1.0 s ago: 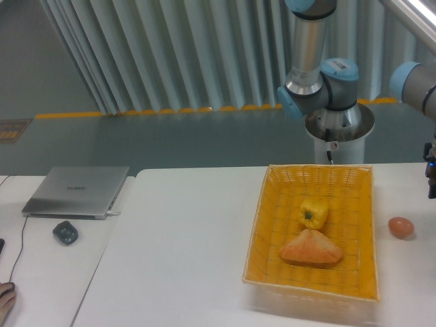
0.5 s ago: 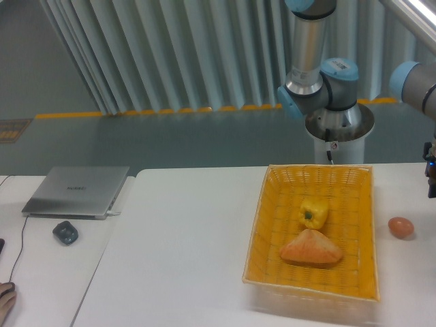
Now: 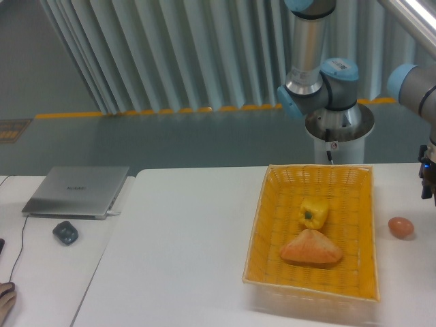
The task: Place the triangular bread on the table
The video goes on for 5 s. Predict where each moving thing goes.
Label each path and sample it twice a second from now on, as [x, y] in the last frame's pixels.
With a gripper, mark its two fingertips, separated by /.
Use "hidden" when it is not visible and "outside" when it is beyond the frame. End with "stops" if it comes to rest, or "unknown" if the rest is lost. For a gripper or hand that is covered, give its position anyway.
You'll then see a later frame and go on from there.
triangular bread: [311, 249] [311, 249] [311, 249] [311, 249] [311, 249] [311, 249] [311, 249] [313, 247] [315, 243] [355, 229] [407, 219]
gripper: outside/[435, 200] outside/[413, 198] [391, 225]/[363, 201] [346, 231]/[319, 209] [333, 245]/[305, 224] [323, 251]/[295, 233] [322, 257]/[295, 238] [319, 258]/[303, 247] [313, 243]/[313, 243] [341, 226]/[341, 226] [433, 214]/[433, 214]

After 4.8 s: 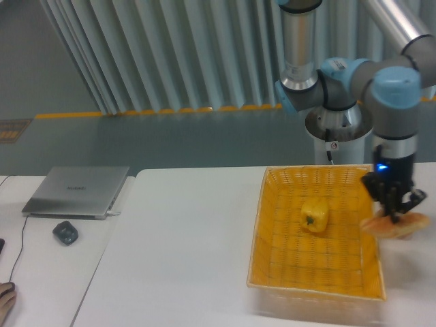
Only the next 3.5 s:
triangular bread: [395, 224] [421, 213] [435, 213] [435, 222] stops
gripper: [392, 222]/[392, 222] outside outside outside outside/[435, 191] outside/[427, 179] outside unknown

